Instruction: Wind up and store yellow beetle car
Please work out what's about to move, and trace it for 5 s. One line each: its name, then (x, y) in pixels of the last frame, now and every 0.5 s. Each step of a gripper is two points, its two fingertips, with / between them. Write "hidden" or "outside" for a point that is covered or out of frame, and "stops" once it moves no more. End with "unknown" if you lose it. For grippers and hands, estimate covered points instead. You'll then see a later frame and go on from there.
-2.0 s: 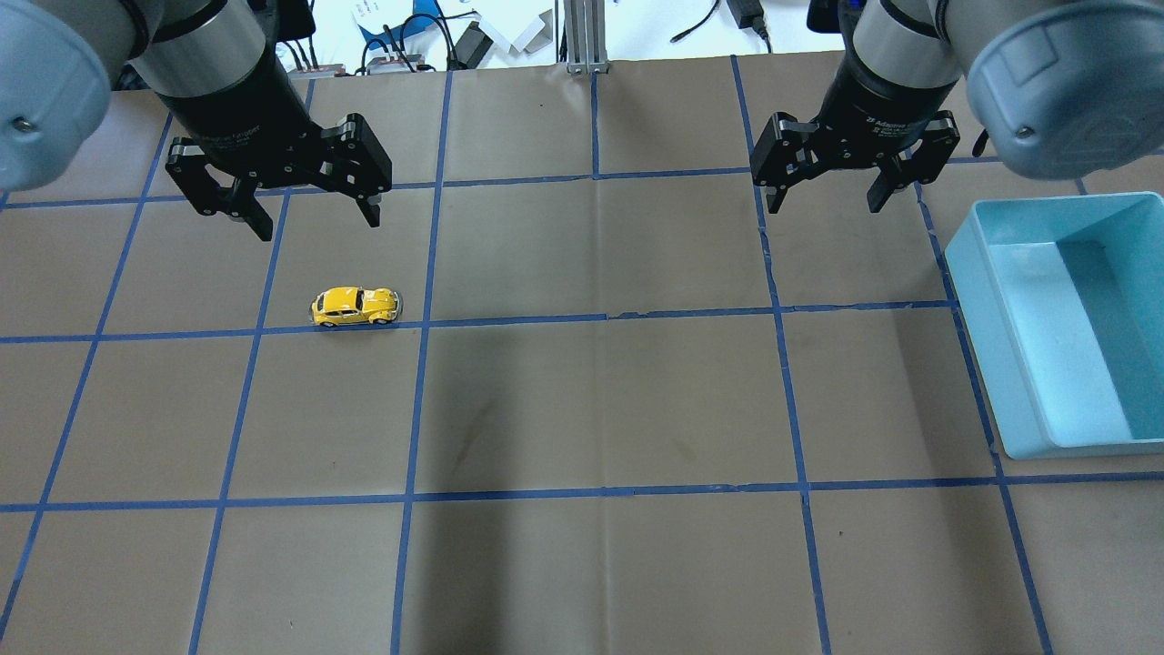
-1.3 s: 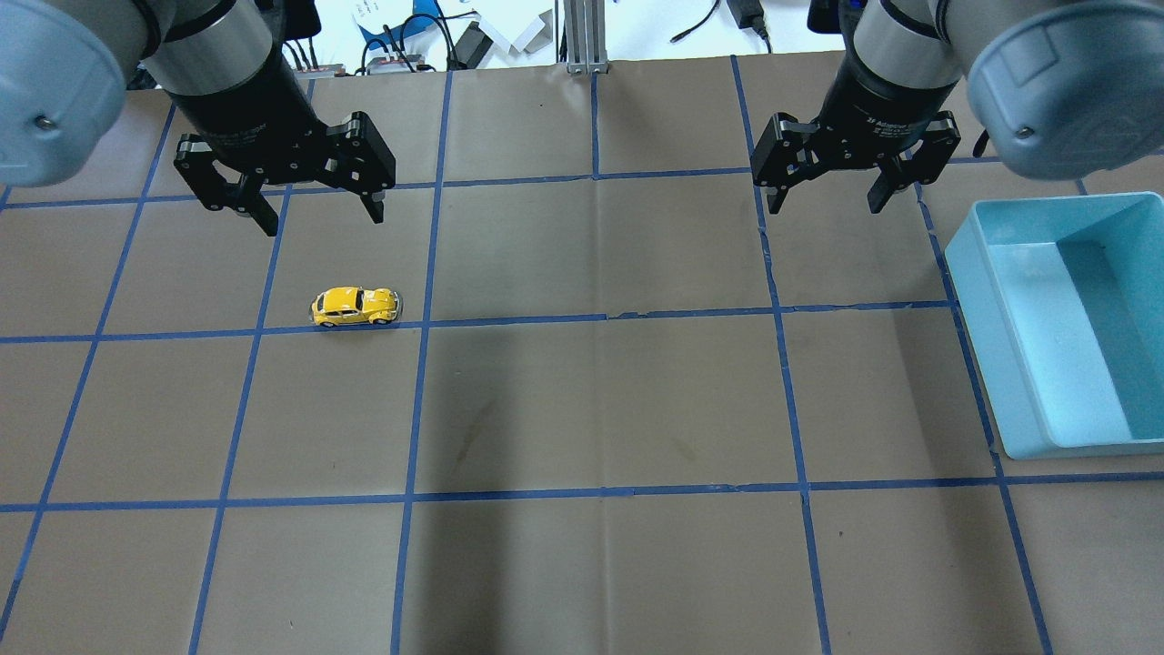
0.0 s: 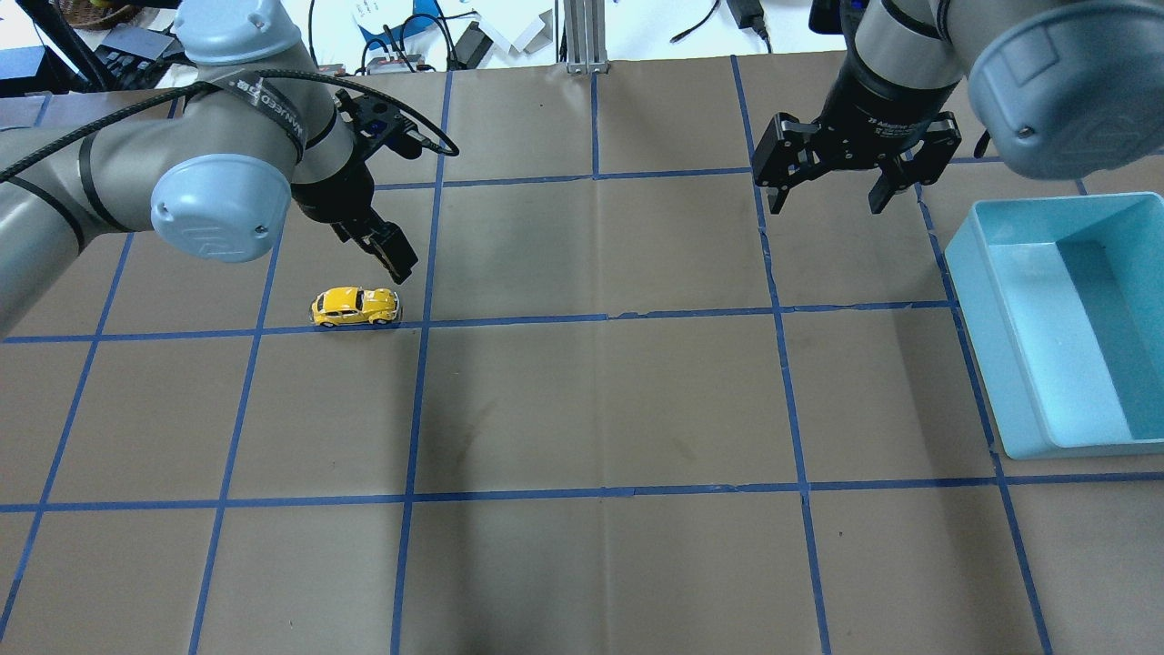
yellow beetle toy car: (357, 306) (357, 306) (357, 306) (357, 306) (357, 306) (360, 304) (368, 290) (391, 294) (414, 299) (429, 302) (419, 306)
robot's left gripper: (349, 237)/(400, 274) (335, 245)/(359, 296) (338, 243)/(339, 302) (347, 249)/(340, 305) (344, 265)/(339, 319) (342, 276)/(340, 317) (352, 275)/(351, 302) (400, 272)/(399, 300) (415, 277)/(411, 305) (414, 281)/(410, 309) (406, 286)/(402, 314)

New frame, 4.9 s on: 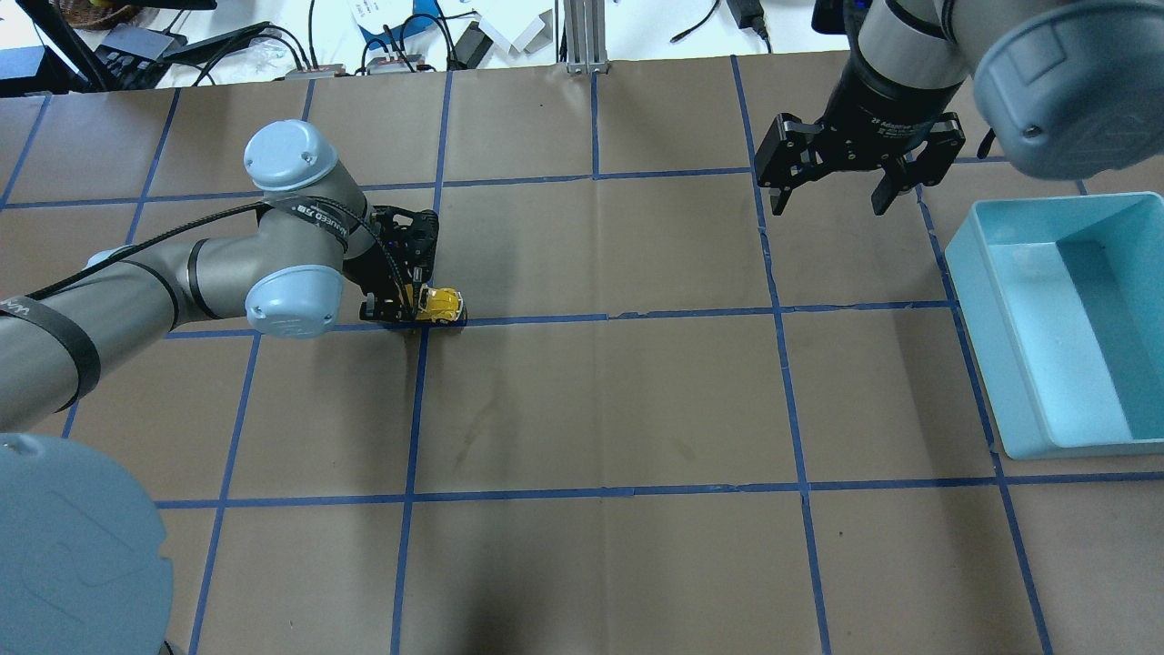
yellow beetle toy car: (420, 306) (414, 307) (400, 306) (388, 308) (373, 309) (357, 309) (343, 311) (341, 311) (330, 311) (346, 311) (408, 308)
robot's left gripper: (407, 285)/(403, 313) (400, 287)/(396, 315) (387, 287)/(384, 314) (373, 289)/(370, 316) (361, 290)/(359, 317) (343, 294)/(341, 321) (328, 295)/(325, 323) (327, 296)/(324, 323) (316, 296)/(314, 323) (307, 289)/(304, 329) (303, 277)/(299, 332)

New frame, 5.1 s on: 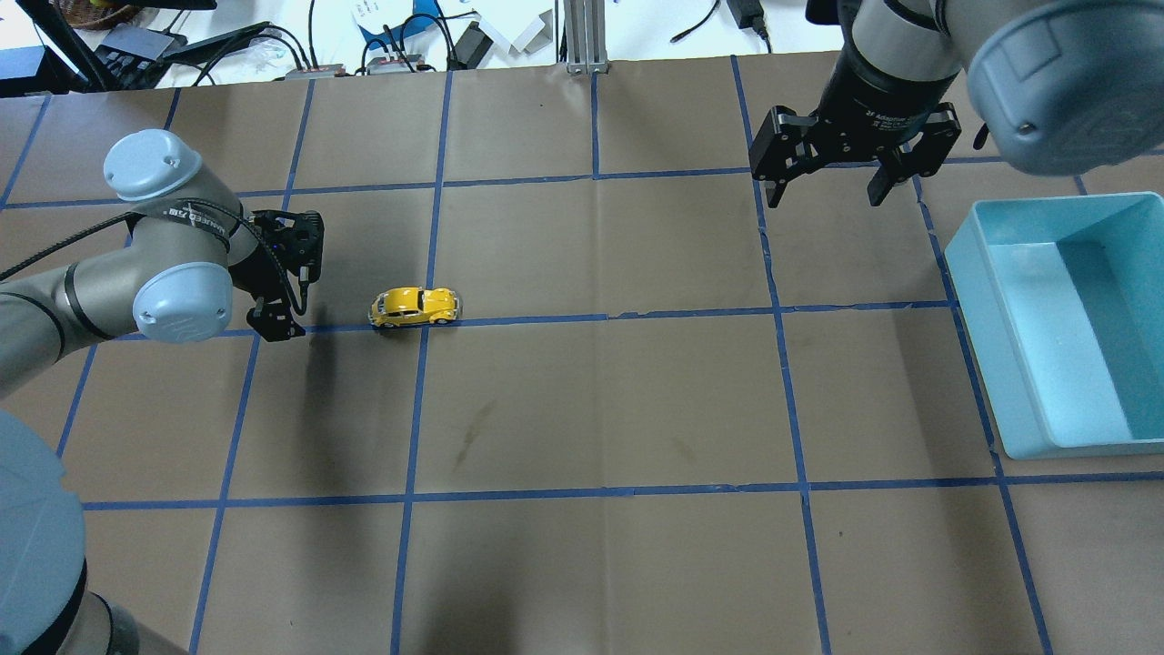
yellow beetle toy car: (415, 307) (518, 299) (658, 288) (797, 275) (889, 267) (902, 266) stops
robot's left gripper: (302, 275)/(298, 330) (292, 236)/(303, 293) (290, 190)/(316, 249) (290, 173)/(335, 232) (262, 196)/(332, 245) (257, 214)/(344, 241) (259, 207)/(352, 214) (232, 196)/(332, 192) (209, 212)/(312, 201) (215, 208)/(316, 195) (217, 207)/(317, 193)
robot's right gripper: (775, 198)/(869, 198) (775, 199)/(869, 198) (780, 197)/(875, 196) (785, 190)/(881, 187) (782, 210)/(872, 207) (779, 246)/(860, 227) (800, 256)/(856, 212) (885, 255)/(915, 202) (926, 286)/(929, 226) (943, 286)/(924, 229) (926, 278)/(911, 223)

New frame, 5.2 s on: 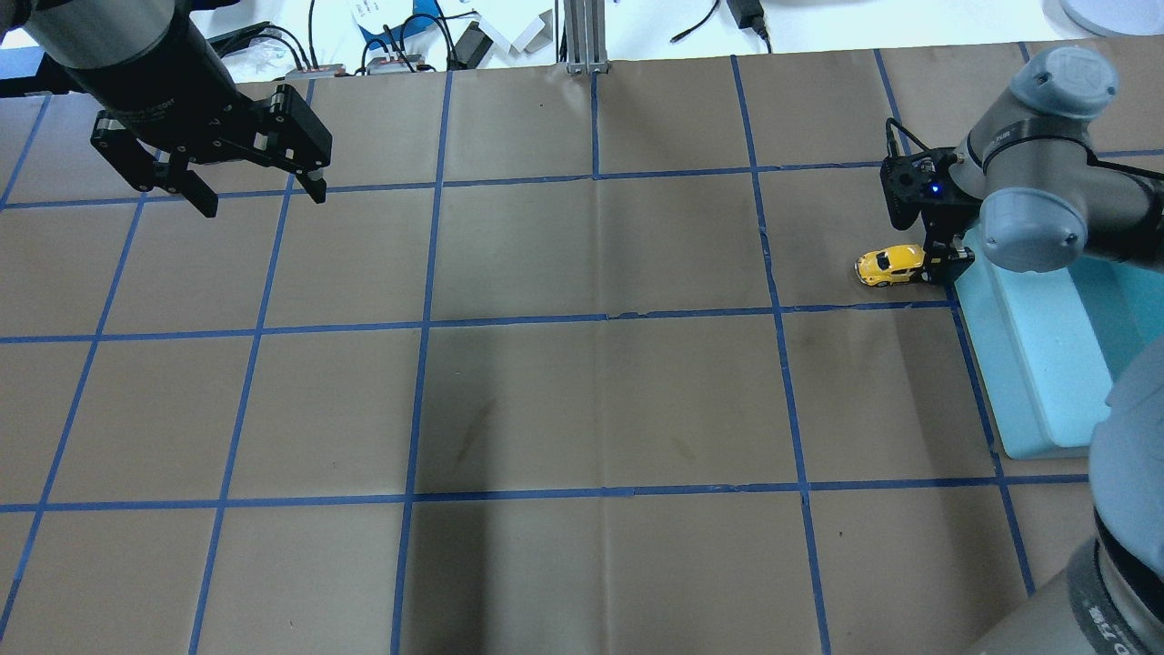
yellow beetle toy car: (902, 266) (901, 266) (900, 266) (912, 244) (929, 212) (1032, 223) (1108, 268) (1103, 320) (1087, 332) (1077, 335) (1069, 333)
robot's right gripper: (919, 276)/(906, 220) (910, 288)/(897, 236) (902, 286)/(894, 250) (878, 258)/(877, 229) (911, 220)/(926, 192) (1013, 213)/(1038, 185) (1087, 259)/(1122, 243) (1082, 308)/(1120, 306) (1067, 322)/(1104, 323) (1063, 322)/(1100, 323) (1059, 299)/(1125, 300)

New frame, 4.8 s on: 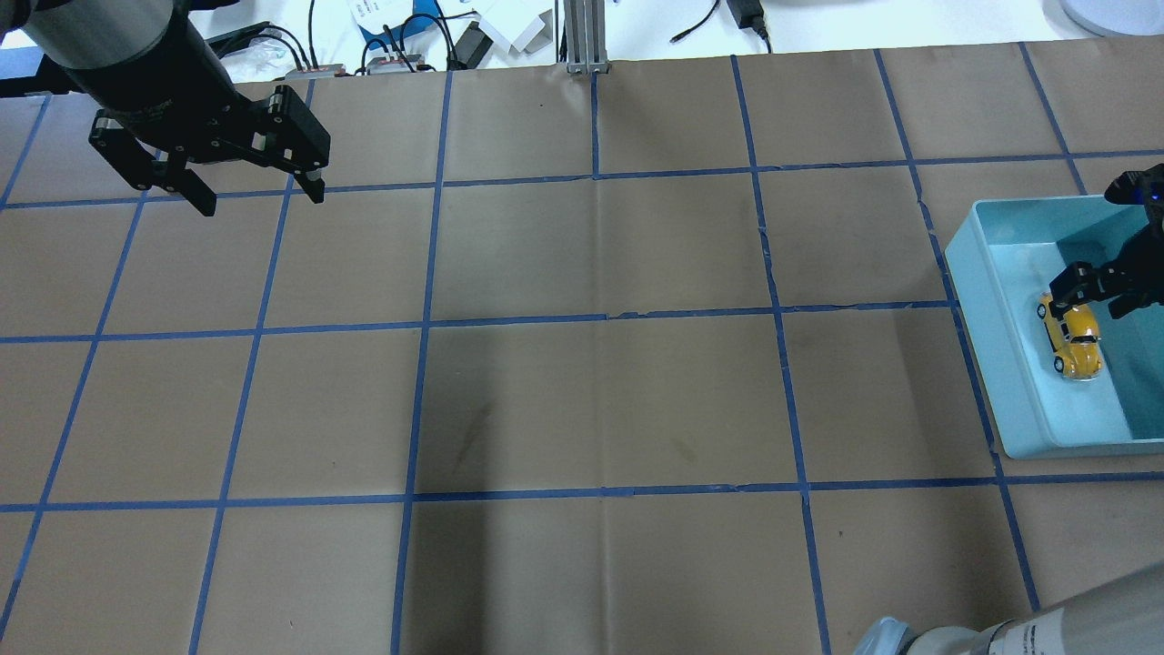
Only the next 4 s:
robot's left gripper: (218, 205)/(317, 193) (217, 206)/(317, 193) (214, 207)/(314, 197) (212, 208)/(312, 198) (215, 211)/(315, 201) (206, 222)/(308, 213) stops
robot's right gripper: (1065, 310)/(1107, 311) (1063, 276)/(1138, 278) (1043, 200)/(1125, 203) (975, 107)/(1069, 112) (812, 55)/(915, 62) (758, 61)/(866, 73) (730, 115)/(833, 128) (720, 142)/(821, 150) (719, 155)/(819, 160)

